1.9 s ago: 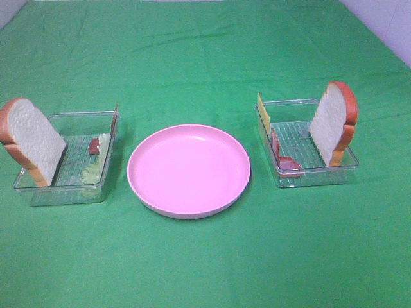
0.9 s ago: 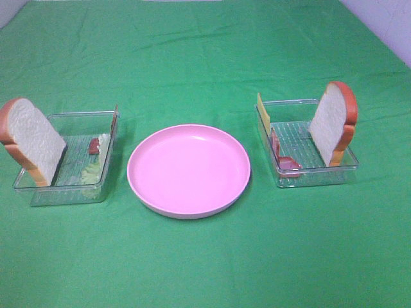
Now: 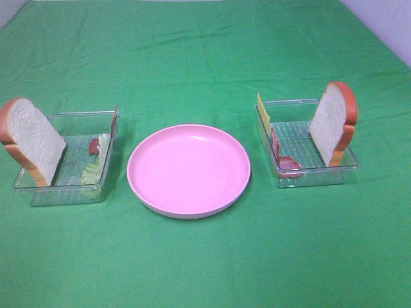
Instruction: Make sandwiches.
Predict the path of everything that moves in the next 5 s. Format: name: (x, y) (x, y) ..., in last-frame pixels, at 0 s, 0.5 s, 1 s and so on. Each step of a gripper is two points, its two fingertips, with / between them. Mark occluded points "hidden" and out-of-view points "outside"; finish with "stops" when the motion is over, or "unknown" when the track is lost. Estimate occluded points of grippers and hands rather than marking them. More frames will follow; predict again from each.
white bread slice: (32, 141) (32, 141) (32, 141) (32, 141) (32, 141) (32, 141) (34, 142) (23, 107) (35, 59) (114, 71) (185, 121)
left gripper: outside outside outside outside (0, 103)/(27, 96) (3, 127)/(60, 123) (20, 132)/(44, 127) (6, 95)/(22, 89) (11, 41)/(27, 31) (90, 58)/(108, 45) (169, 116)/(185, 104)

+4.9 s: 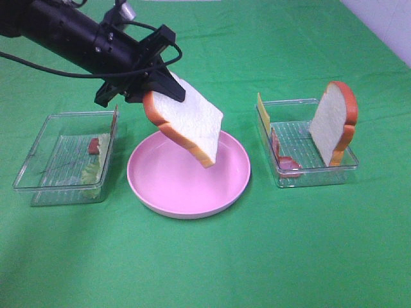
white bread slice: (184, 118) (194, 140) (199, 151) (197, 157) (193, 163) (188, 169) (186, 172) stops
left gripper: (167, 113)/(184, 100) (178, 135)/(194, 122) (185, 143)/(200, 131) (176, 139)/(200, 133) (161, 132)/(199, 132) (140, 105)/(187, 110) (84, 91)/(138, 96) (32, 135)/(92, 140) (63, 159)/(116, 161) (80, 161)/(111, 162) (93, 160)/(101, 161)

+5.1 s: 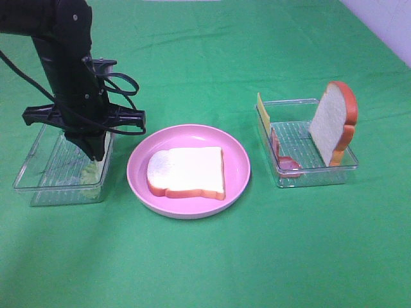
lettuce leaf: (96, 166) (102, 150) (164, 105) (196, 137) (205, 158) (187, 167) (181, 169) stops
left gripper: (94, 160)/(100, 160) (97, 145)/(104, 146) (151, 100)/(157, 98) (182, 131)/(188, 130) (187, 152)/(193, 151) (153, 155)/(181, 153) (139, 155)/(195, 155) (124, 104)/(172, 103) (98, 111)/(145, 113) (86, 119)/(124, 122) (100, 118)/(115, 119)

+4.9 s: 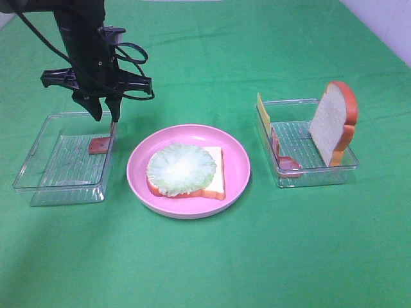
bacon strip: (107, 134) (111, 120) (150, 103) (202, 117) (210, 142) (190, 155) (184, 162) stops
left gripper: (98, 121)/(116, 122) (106, 109)/(115, 110) (139, 89)/(145, 88) (186, 99)/(191, 97) (188, 124)/(194, 123) (159, 136)/(172, 137) (141, 131)/(183, 135) (116, 54)/(167, 56) outside outside outside

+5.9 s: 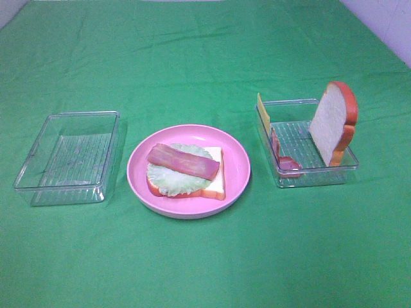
bacon strip: (283, 157) (283, 157) (283, 157) (283, 157) (283, 157) (283, 157) (230, 147) (174, 136) (130, 130) (169, 151) (187, 162)
right gripper: outside (394, 83)/(410, 90) (328, 96)/(359, 99) (272, 112)/(311, 112) (271, 129)/(293, 130) (270, 146)/(275, 148) (223, 135)/(227, 138) (173, 121)/(177, 126) (138, 114)/(141, 120) (191, 146)/(197, 149) (199, 150)/(226, 153)

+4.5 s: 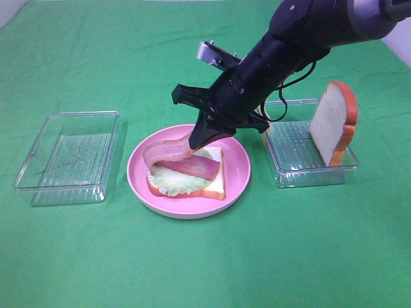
bacon strip: (168, 150) (186, 161) (191, 164) stops
yellow cheese slice: (263, 118) (263, 118) (263, 118) (263, 118) (263, 118) (264, 118) (260, 102) (227, 99) (188, 128) (180, 148) (191, 149)
right gripper: (191, 146)/(195, 149) (199, 150)/(224, 153) (224, 110)/(263, 110) (246, 83)/(284, 82) (243, 108)/(275, 106) (255, 119)/(270, 118) (261, 101)/(265, 101) (228, 92)/(233, 94) (191, 121)/(196, 123) (187, 143)/(195, 142) (199, 142)/(213, 139)

